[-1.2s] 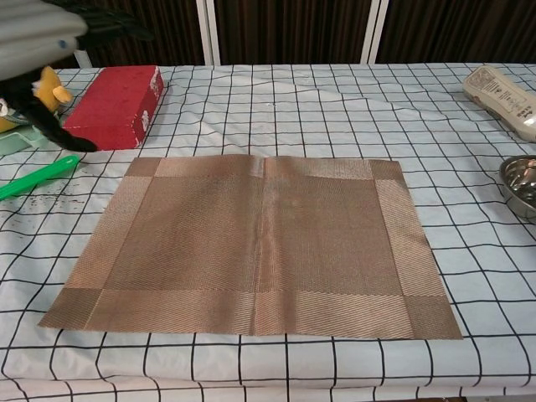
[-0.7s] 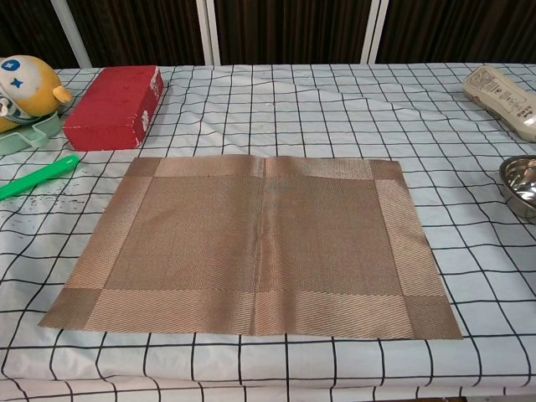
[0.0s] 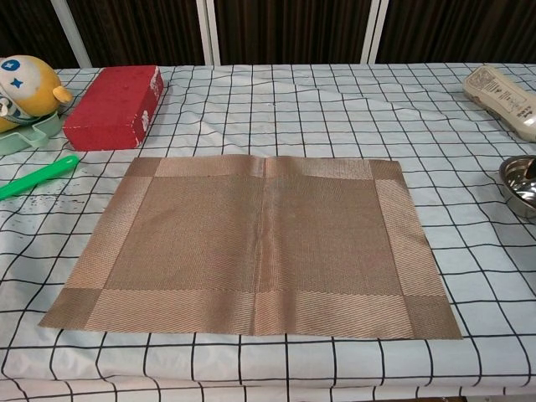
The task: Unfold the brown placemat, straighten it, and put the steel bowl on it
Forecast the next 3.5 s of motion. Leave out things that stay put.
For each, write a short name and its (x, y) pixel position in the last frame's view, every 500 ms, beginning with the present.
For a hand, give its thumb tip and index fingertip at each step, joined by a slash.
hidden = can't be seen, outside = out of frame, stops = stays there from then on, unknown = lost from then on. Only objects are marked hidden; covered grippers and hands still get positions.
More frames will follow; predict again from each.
steel bowl: (534, 188) (534, 185) (512, 183) (452, 179) (358, 152) (281, 173) (263, 185) (266, 208)
right robot hand: (534, 194)/(527, 176) outside (528, 186)/(521, 187) (486, 155)/(474, 159) (394, 144)/(377, 123) (313, 166)/(299, 143) (298, 171)/(288, 159) (328, 218)/(314, 158)

